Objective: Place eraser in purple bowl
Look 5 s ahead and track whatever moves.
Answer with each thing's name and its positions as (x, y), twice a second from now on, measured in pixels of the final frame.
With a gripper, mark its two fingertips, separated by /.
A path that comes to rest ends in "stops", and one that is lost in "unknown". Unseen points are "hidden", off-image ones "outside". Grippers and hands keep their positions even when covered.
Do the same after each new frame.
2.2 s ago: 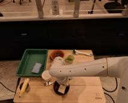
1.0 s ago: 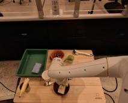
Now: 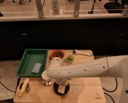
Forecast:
beige rectangular eraser: (62, 87) (62, 86) (61, 86) (61, 86) (59, 86) (59, 86) (58, 86) (58, 86) (58, 86) (58, 86) (59, 85)
robot's right gripper: (63, 85)/(62, 85) (63, 85)/(62, 85) (62, 85)/(61, 85) (61, 85)/(60, 85) (60, 85)/(59, 85) (60, 85)/(59, 85) (59, 84)/(58, 84) (59, 84)/(58, 84) (59, 84)/(58, 84) (59, 84)/(58, 84) (63, 84)/(56, 84)

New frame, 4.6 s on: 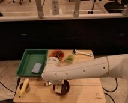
robot's right gripper: (59, 84)/(58, 84) (64, 83)/(55, 84) (68, 82)/(52, 82) (68, 82)/(53, 82) (70, 83)/(54, 81) (69, 82)/(54, 81) stops

